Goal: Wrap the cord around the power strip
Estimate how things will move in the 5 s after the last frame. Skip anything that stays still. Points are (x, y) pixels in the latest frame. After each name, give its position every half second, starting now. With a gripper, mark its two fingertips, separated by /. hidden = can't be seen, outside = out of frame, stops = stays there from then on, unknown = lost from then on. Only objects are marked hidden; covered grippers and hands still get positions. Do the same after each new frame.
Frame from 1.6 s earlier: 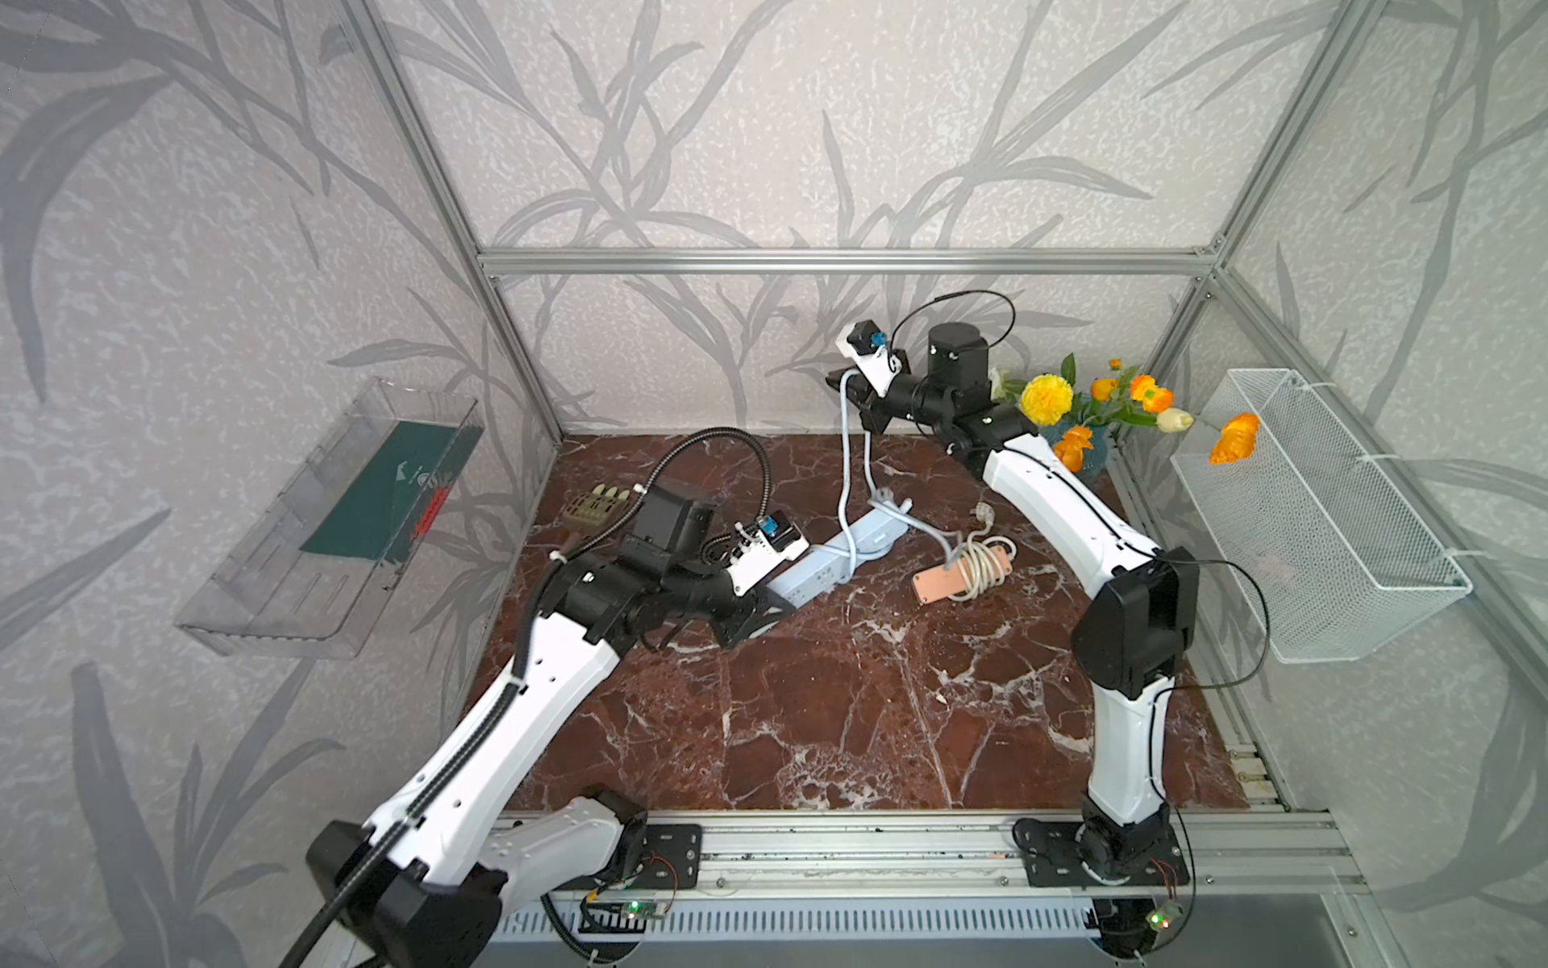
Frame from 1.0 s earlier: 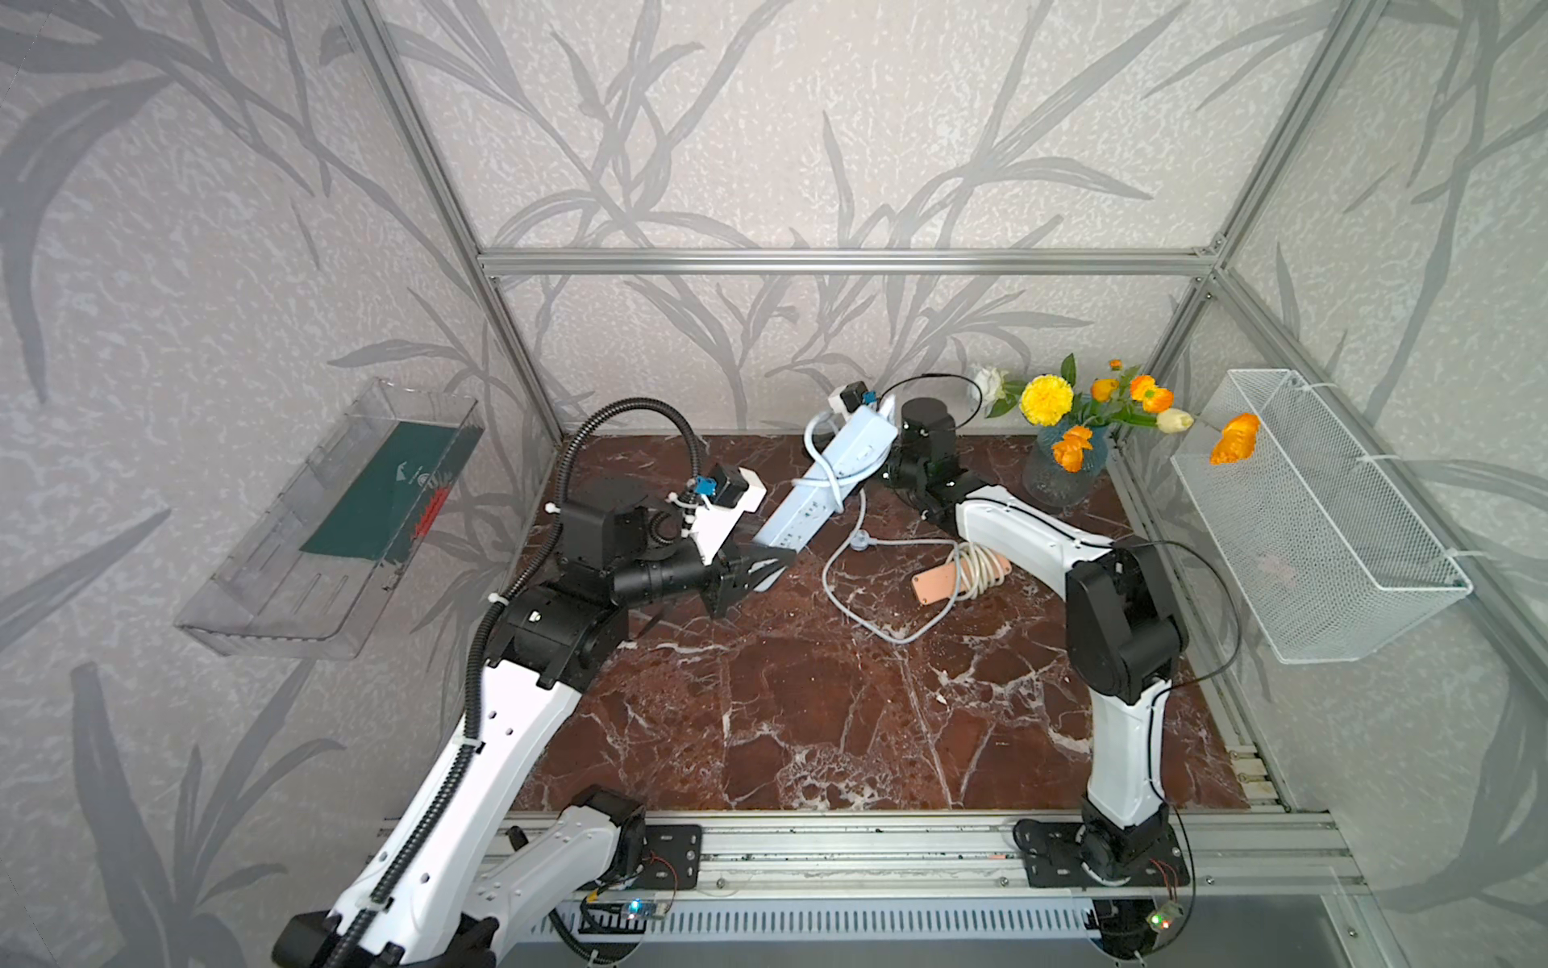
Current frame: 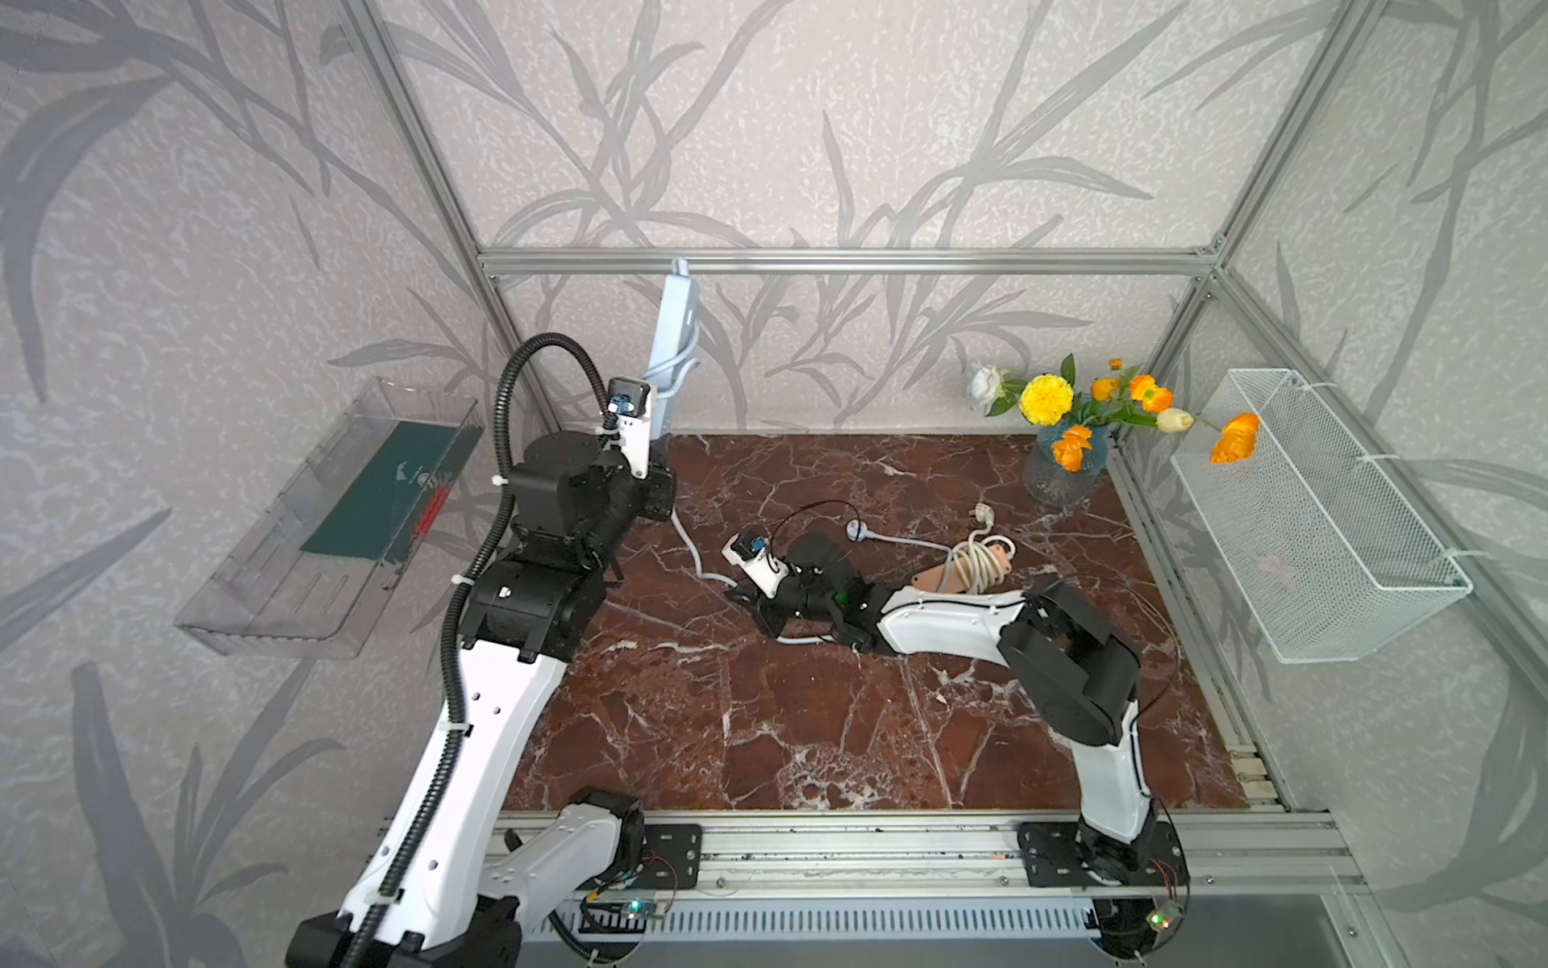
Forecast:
light blue power strip with cord: (670, 363) (701, 425) (733, 486) (778, 531) (782, 495) (766, 440) (717, 437) (653, 460) (713, 513) (803, 547) (774, 496)
robot's left gripper: (643, 432)/(664, 437) (599, 446)/(621, 448) (659, 532)/(676, 537) (751, 579)/(762, 592) (751, 546)/(763, 560) (734, 481)/(748, 495) (715, 473)/(732, 486) (625, 516)/(644, 520) (674, 570)/(690, 577) (760, 596)/(770, 610) (743, 541)/(756, 552)
robot's right gripper: (728, 592)/(731, 588) (743, 547)/(744, 542) (714, 445)/(715, 439) (740, 385)/(742, 380) (751, 390)/(753, 387) (702, 478)/(715, 462) (732, 550)/(734, 548) (770, 533)/(772, 531) (737, 449)/(738, 446) (741, 400)/(742, 397) (738, 423)/(740, 422)

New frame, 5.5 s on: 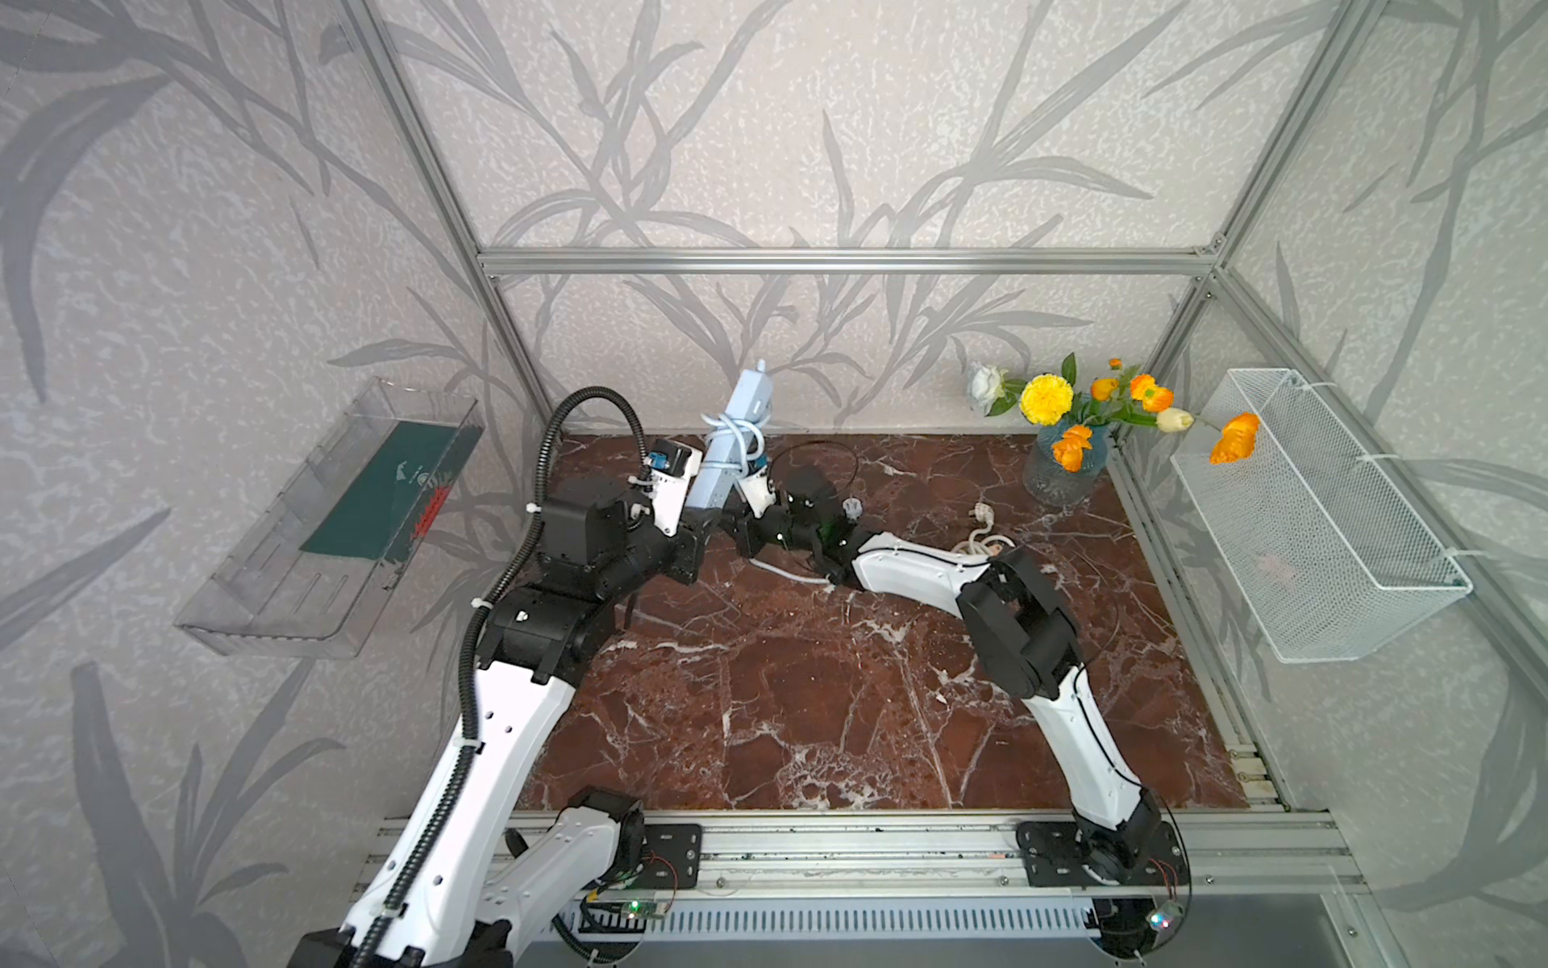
light blue power strip with cord: (731, 450) (672, 438) (674, 412) (649, 442) (714, 521) (783, 568) (793, 543) (781, 493) (765, 464) (758, 447) (721, 419)
robot's left gripper: (697, 503)/(714, 510) (653, 495)/(672, 499) (670, 470)/(689, 475) (615, 490)/(635, 492) (689, 550)/(704, 558) (746, 604)/(756, 618) (741, 579)/(752, 595) (742, 538)/(753, 555) (731, 512)/(745, 528) (724, 501)/(738, 514) (692, 475)/(710, 483)
robot's right gripper: (709, 514)/(711, 512) (714, 561)/(721, 552) (699, 551)/(711, 539) (720, 598)/(722, 594) (723, 517)/(724, 512) (760, 454)/(760, 450) (751, 432)/(752, 427) (752, 462)/(763, 446) (749, 490)/(754, 485) (741, 511)/(756, 499) (748, 529)/(751, 527)

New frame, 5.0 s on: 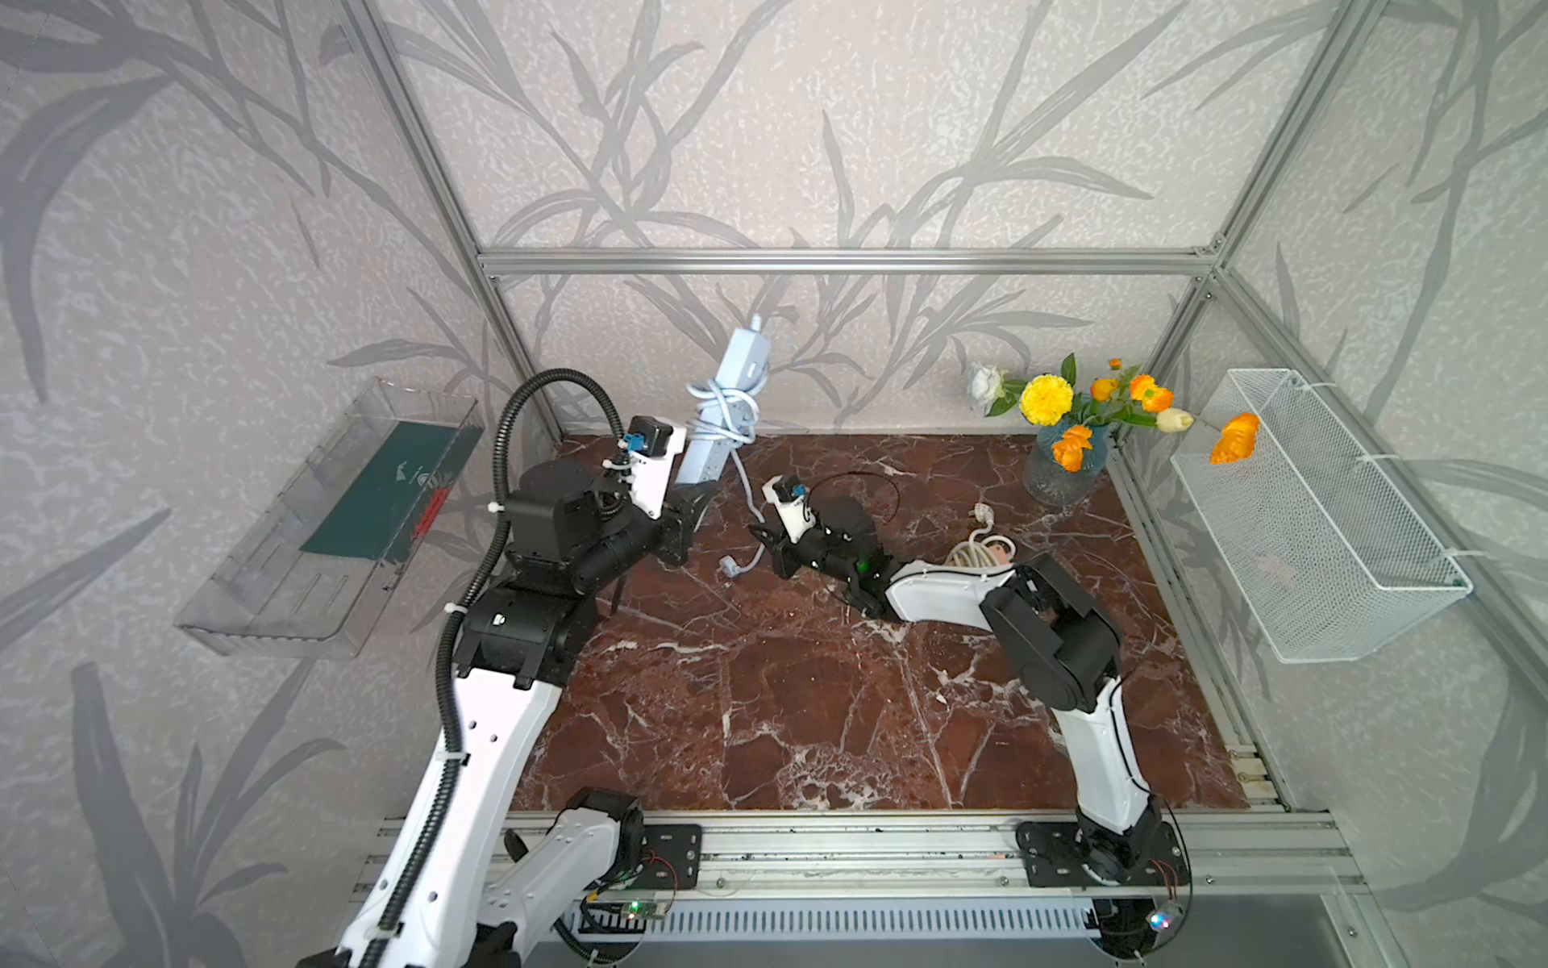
light blue power strip with cord: (721, 419) (682, 486) (762, 561) (796, 561) (796, 530) (803, 503) (769, 507) (752, 545) (787, 588) (809, 614) (812, 613)
robot's left gripper: (692, 474)/(710, 483) (652, 537)/(669, 541) (728, 599)/(741, 606) (762, 597)/(773, 606) (764, 569)/(775, 578) (771, 546)/(781, 557) (713, 523)/(729, 528) (723, 586)/(737, 592) (768, 612)/(780, 620) (791, 648)/(802, 654) (793, 647)/(803, 650)
robot's right gripper: (748, 529)/(751, 527) (773, 588)/(775, 583) (773, 471)/(775, 466) (784, 452)/(785, 448) (779, 476)/(780, 473) (754, 507)/(761, 501) (773, 543)/(776, 541) (782, 601)/(783, 596) (786, 544)/(786, 539) (797, 582)/(794, 563) (797, 586)/(795, 556)

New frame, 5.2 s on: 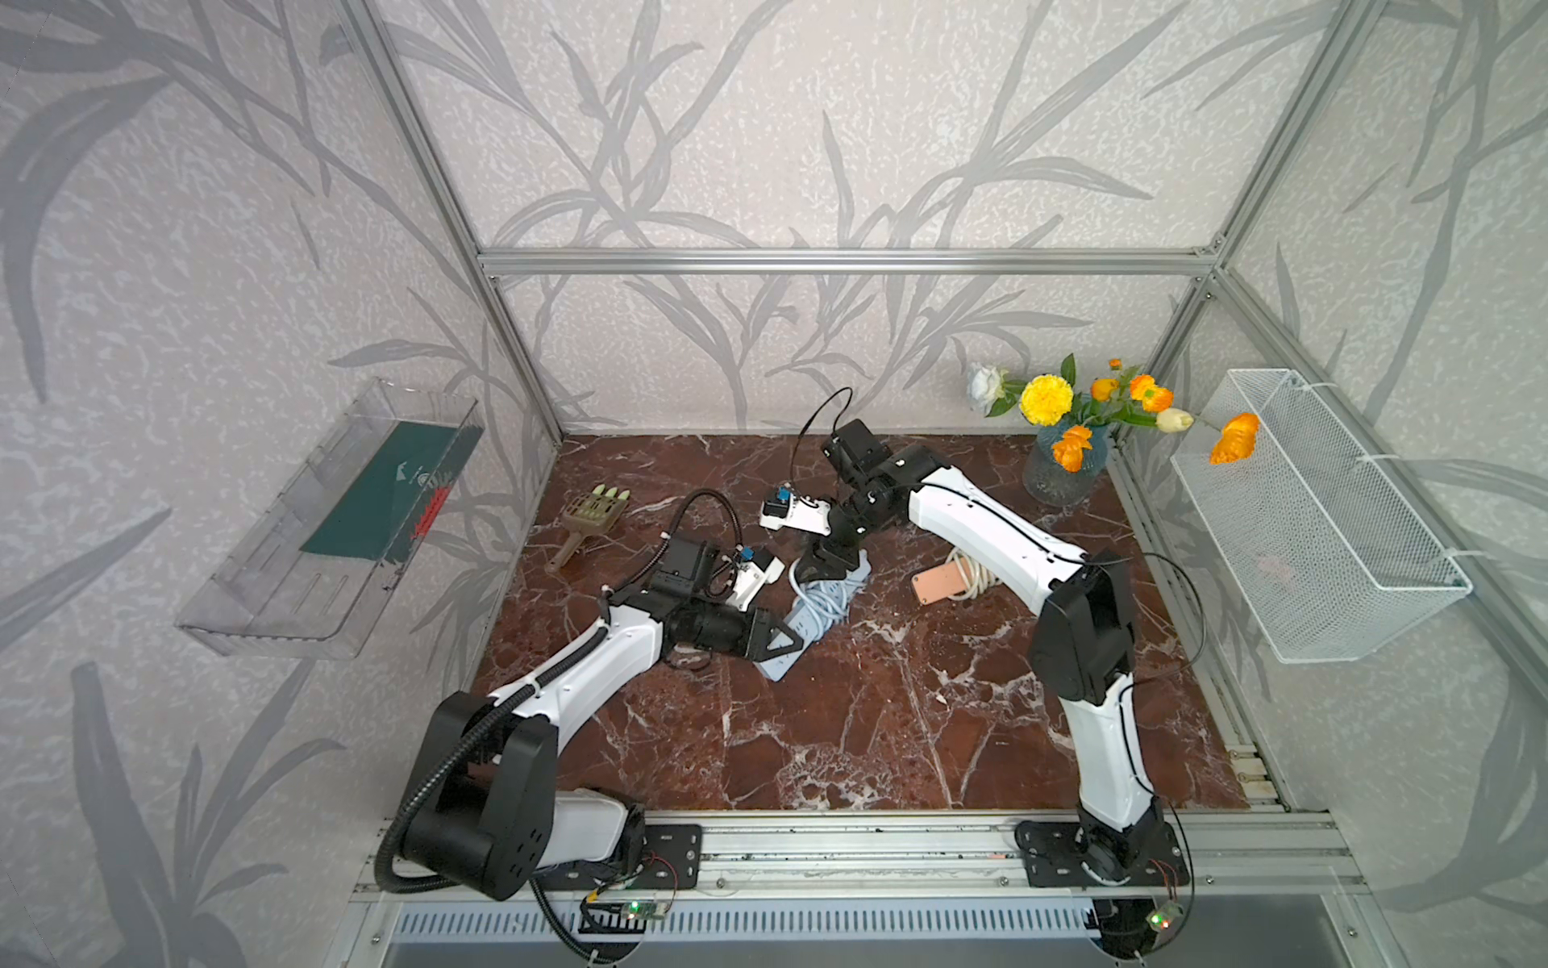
light blue power strip with cord: (813, 612) (807, 605) (801, 598) (803, 591) (804, 585) (801, 579) (797, 573) (794, 571) (791, 569) stops
robot's left gripper: (792, 644)/(802, 646) (794, 635)/(803, 634) (788, 627)/(797, 625) (792, 620)/(800, 616) (793, 620)/(800, 614) (793, 611)/(800, 606) (795, 605)/(801, 599) (792, 603)/(798, 596) (787, 598)/(793, 592) stops
robot's right gripper: (793, 582)/(794, 551) (787, 573)/(799, 540) (780, 552)/(798, 519) (780, 547)/(802, 519) (793, 519)/(817, 489) (804, 515)/(826, 497) (769, 533)/(790, 512) (765, 546)/(785, 527) (769, 518)/(798, 502) (800, 527)/(847, 525) (767, 537)/(822, 555)

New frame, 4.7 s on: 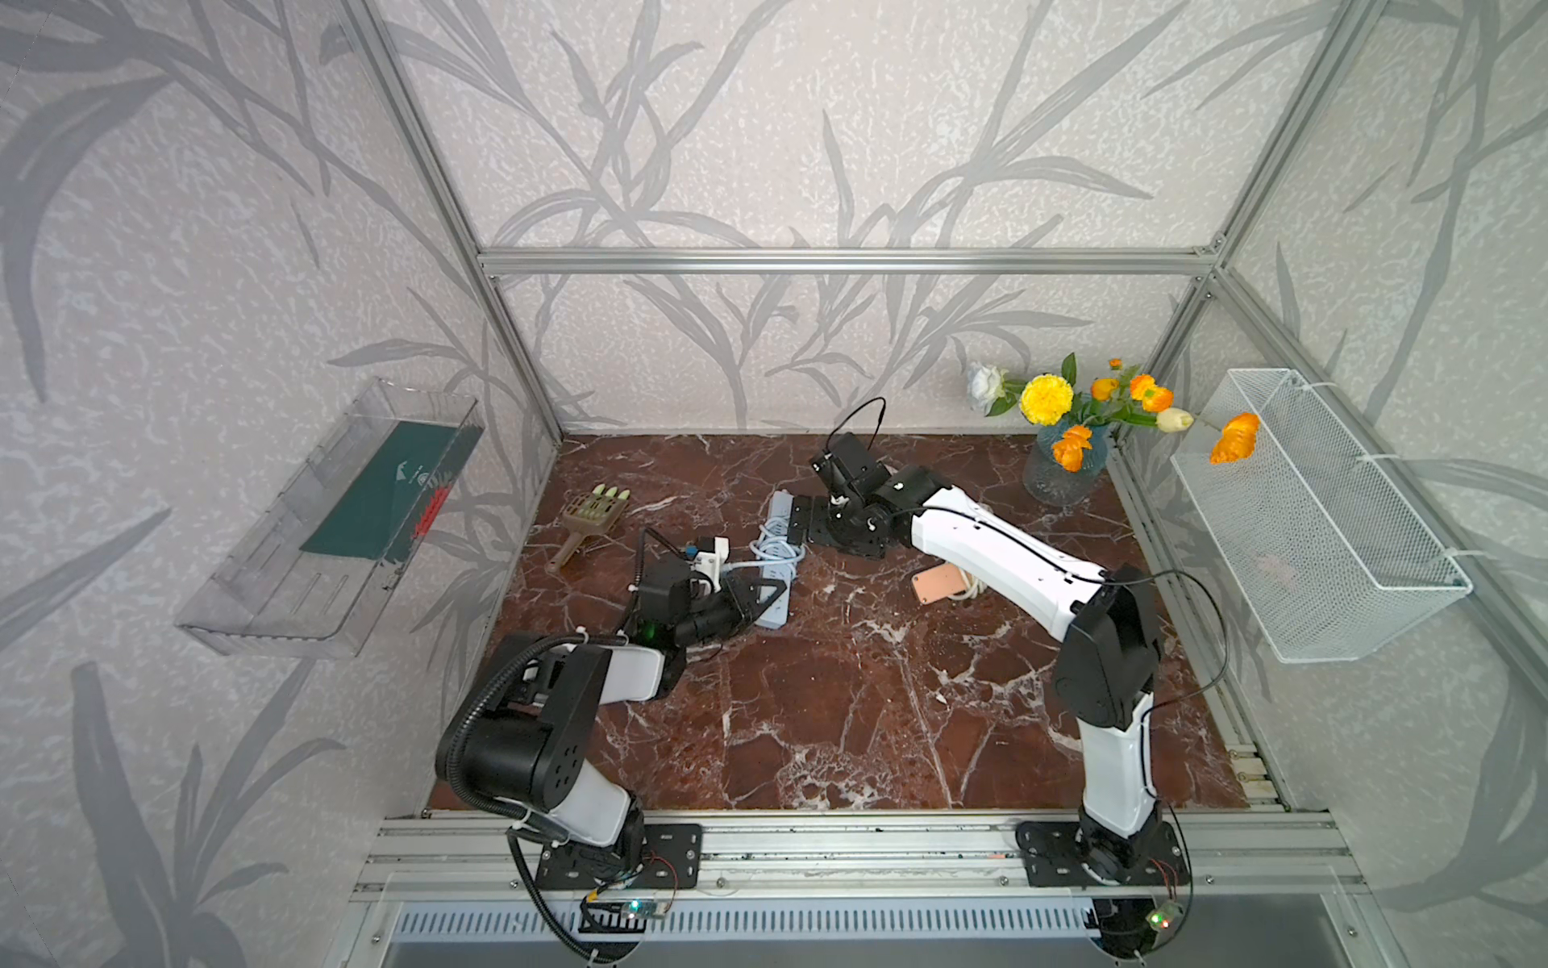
light blue power strip with cord: (779, 559) (786, 561) (789, 566) (790, 566) (803, 574) (804, 582) stops
robot's left gripper: (777, 593)/(783, 587) (788, 592)/(794, 586) (788, 600)/(795, 594) (771, 614)/(791, 604) (734, 625)/(760, 615) (730, 623)/(757, 613) (731, 622)/(757, 612) (731, 620)/(758, 611) (725, 598)/(753, 590) (653, 555)/(691, 545) (580, 590)/(627, 573)
robot's right gripper: (789, 532)/(847, 543) (757, 548)/(809, 568) (763, 558)/(801, 575) (770, 555)/(805, 570) (784, 578)/(820, 587) (784, 583)/(820, 590) (779, 590)/(819, 597) (772, 581)/(827, 588) (784, 538)/(846, 528) (918, 570)/(980, 544) (1003, 571)/(1067, 563)

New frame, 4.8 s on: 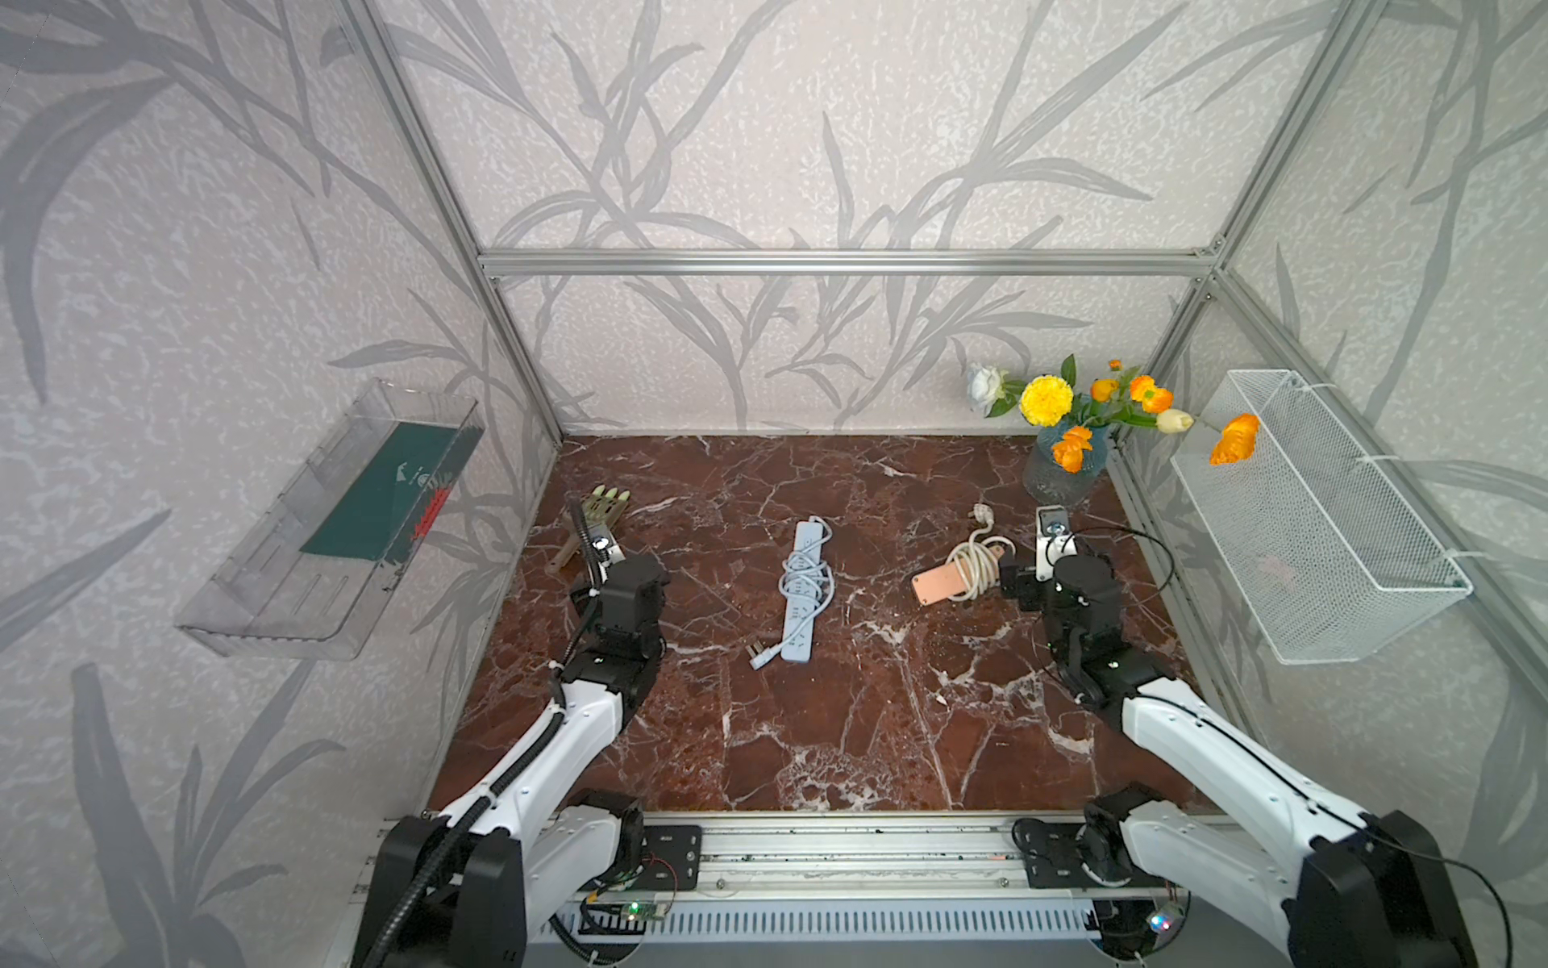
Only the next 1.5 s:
robot's right gripper: (1010, 549)/(1079, 542) (998, 569)/(1060, 561) (988, 577)/(1048, 568) (995, 564)/(1055, 559)

